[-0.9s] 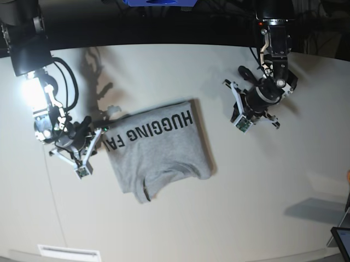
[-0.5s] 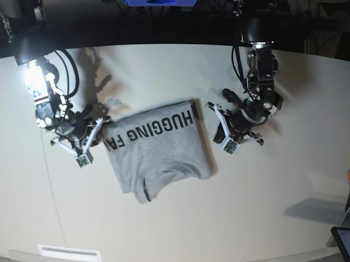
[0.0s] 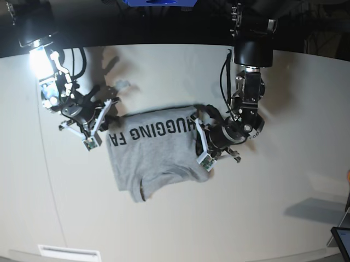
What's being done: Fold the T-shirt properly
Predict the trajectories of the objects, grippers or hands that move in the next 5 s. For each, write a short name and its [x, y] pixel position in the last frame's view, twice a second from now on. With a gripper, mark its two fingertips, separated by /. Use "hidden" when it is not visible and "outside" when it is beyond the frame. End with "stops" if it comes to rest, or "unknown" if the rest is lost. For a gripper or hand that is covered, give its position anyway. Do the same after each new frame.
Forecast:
grey printed T-shirt: [156, 150] [156, 150] [156, 150] [156, 150] [156, 149] [156, 147] [148, 130] [142, 119] stops
robot's left gripper: [195, 148]/[195, 148] [192, 156]/[192, 156] [206, 149]/[205, 149] [234, 133]/[234, 133] [232, 116]/[232, 116] [234, 112]/[234, 111] [235, 112]/[235, 112] [235, 112]/[235, 112] [235, 113]/[235, 112] [222, 124]/[222, 123] [220, 112]/[219, 112]
robot's right gripper: [105, 126]/[105, 126] [114, 113]/[114, 113] [103, 118]/[103, 118] [108, 148]/[107, 148] [163, 137]/[153, 143] [154, 127]/[144, 132] [144, 109]/[134, 112] [137, 96]/[127, 100] [138, 100]/[128, 104] [110, 144]/[104, 146] [65, 137]/[64, 137]

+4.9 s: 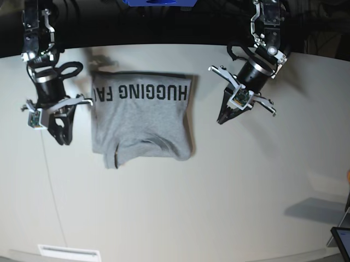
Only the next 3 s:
robot's left gripper: [220, 119]/[220, 119] [217, 86]/[217, 86] [201, 46]/[201, 46] [196, 14]/[196, 14] [186, 0]/[186, 0] [185, 14]/[185, 14] [185, 12]/[185, 11]
robot's right gripper: [69, 144]/[64, 144] [70, 98]/[70, 99] [78, 60]/[77, 60] [84, 22]/[84, 22] [94, 4]/[94, 4] [117, 16]/[117, 16] [115, 19]/[115, 19]

